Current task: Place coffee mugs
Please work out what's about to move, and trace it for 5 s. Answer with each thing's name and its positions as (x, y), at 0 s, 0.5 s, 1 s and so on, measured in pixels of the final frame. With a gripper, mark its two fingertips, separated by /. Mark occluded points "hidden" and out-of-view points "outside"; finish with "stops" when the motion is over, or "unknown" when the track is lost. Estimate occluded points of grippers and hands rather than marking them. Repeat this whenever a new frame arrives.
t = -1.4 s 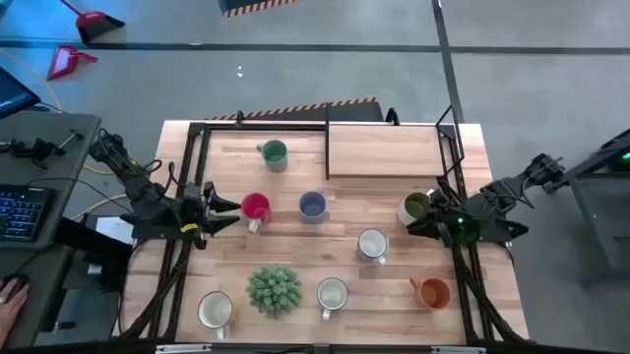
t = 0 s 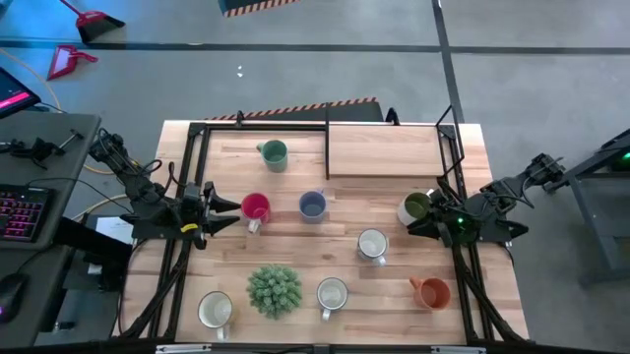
robot's left gripper: (241, 208)/(240, 219) (241, 208)/(240, 219) (240, 196)/(241, 208) (238, 192)/(240, 202) (239, 198)/(239, 208) (243, 200)/(240, 213) (246, 188)/(244, 200) stops
robot's right gripper: (408, 232)/(407, 228) (408, 232)/(407, 228) (408, 231)/(407, 227) (405, 223)/(405, 218) (403, 205)/(403, 200) (411, 195)/(410, 188) (413, 189)/(412, 182) (406, 189)/(406, 181) (395, 214)/(397, 206) (400, 213)/(406, 209) (403, 217)/(409, 215)

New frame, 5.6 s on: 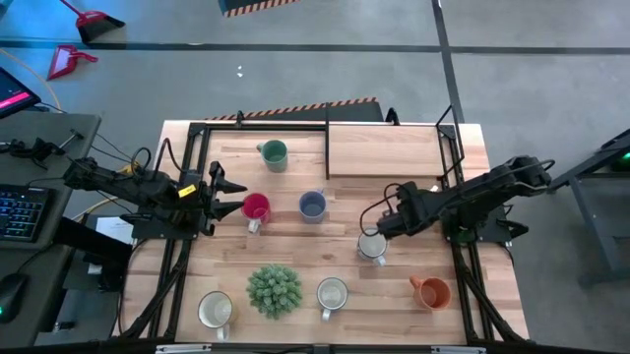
white mug with olive green interior: (414, 209) (414, 209) (415, 209) (415, 205) (407, 186) (389, 141) (365, 131) (351, 129) (345, 128) stops
robot's right gripper: (409, 208)/(416, 205) (404, 211)/(411, 209) (399, 217)/(405, 215) (396, 210)/(397, 210) (389, 191)/(389, 191) (373, 157)/(373, 157) (353, 151)/(353, 151) (340, 141)/(340, 141) stops

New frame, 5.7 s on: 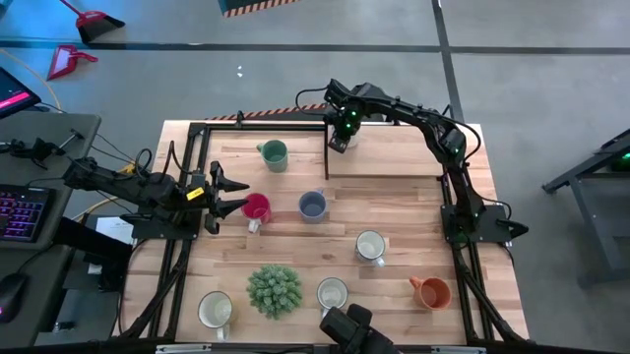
robot's left gripper: (250, 188)/(249, 200) (250, 188)/(250, 200) (250, 189)/(250, 201) (251, 189)/(250, 201) (251, 189)/(251, 201) (247, 171)/(249, 182) (254, 148)/(260, 157) (273, 140)/(279, 149) (276, 159)/(282, 167) stops
robot's right gripper: (336, 144)/(338, 140) (343, 138)/(347, 132) (367, 131)/(371, 125) (404, 166)/(406, 158) (389, 200)/(390, 191) (378, 203)/(377, 194) (379, 205)/(378, 197) (380, 210)/(378, 202) (382, 216)/(380, 208) stops

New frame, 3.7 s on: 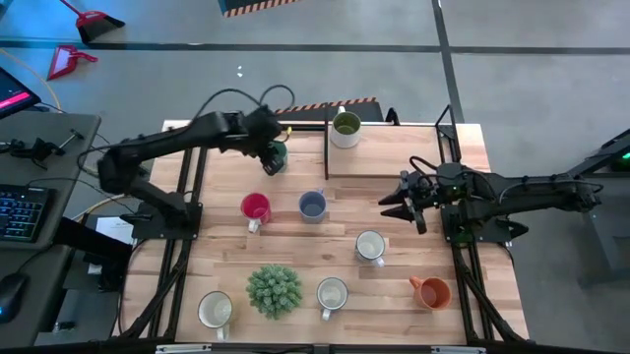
teal green mug: (274, 155) (274, 155) (274, 155) (274, 155) (274, 155) (274, 155) (274, 155) (281, 135) (309, 116) (331, 131) (351, 150)
robot's left gripper: (270, 147)/(276, 156) (278, 162)/(284, 170) (279, 156)/(286, 163) (278, 160)/(284, 167) (278, 162)/(284, 170) (279, 164)/(283, 169) (281, 167)/(281, 167) (288, 145)/(288, 145) (312, 122)/(312, 122) (336, 137)/(336, 137) (352, 159)/(352, 159)
robot's right gripper: (381, 213)/(379, 205) (383, 217)/(381, 209) (383, 217)/(381, 209) (383, 218)/(381, 210) (383, 218)/(381, 210) (384, 219)/(382, 211) (384, 220)/(382, 213) (384, 220)/(382, 212) (383, 209)/(381, 199) (418, 188)/(417, 178) (418, 191)/(417, 182)

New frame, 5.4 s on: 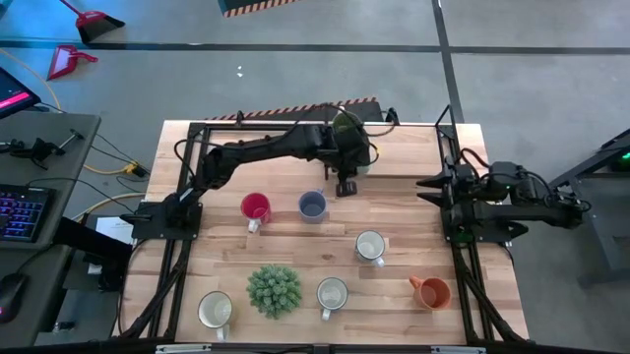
teal green mug: (358, 162) (354, 183) (350, 204) (349, 204) (348, 205) hidden hidden hidden (346, 206) stops
robot's left gripper: (357, 174)/(357, 174) (359, 207)/(359, 207) (353, 215)/(353, 215) (350, 217)/(350, 217) (348, 218)/(348, 218) (348, 218)/(348, 220) (347, 212)/(348, 221) (347, 204)/(347, 217) (314, 200)/(311, 212) (271, 192)/(270, 205) (252, 193)/(251, 205)
robot's right gripper: (416, 194)/(415, 185) (416, 194)/(415, 185) (416, 195)/(415, 186) (416, 195)/(415, 186) (416, 195)/(415, 186) (416, 195)/(415, 186) (416, 195)/(415, 186) (416, 196)/(415, 186) (417, 189)/(416, 179) (414, 181)/(413, 172) (399, 179)/(399, 171)

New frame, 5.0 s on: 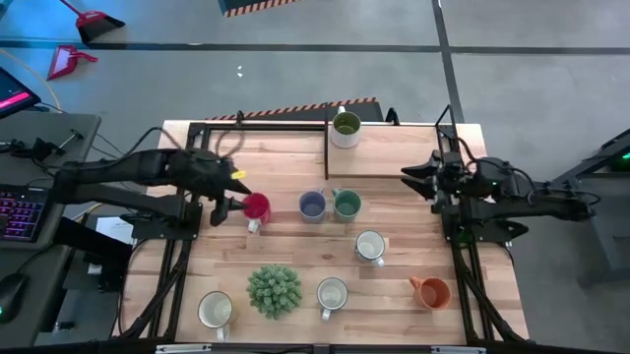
teal green mug: (346, 206) (346, 206) (346, 206) (346, 206) (346, 206) (346, 206) (346, 206) (346, 206) (347, 202) (364, 177) (376, 150)
robot's left gripper: (252, 193)/(251, 205) (255, 187)/(256, 199) stops
robot's right gripper: (399, 179)/(399, 171) (369, 191)/(369, 183) (362, 197)/(364, 187) (349, 195)/(350, 186) (346, 198)/(346, 189) (342, 201)/(343, 193) (341, 203)/(342, 195) (340, 200)/(340, 199) (344, 193)/(344, 193) (369, 164)/(369, 164) (386, 137)/(386, 137)

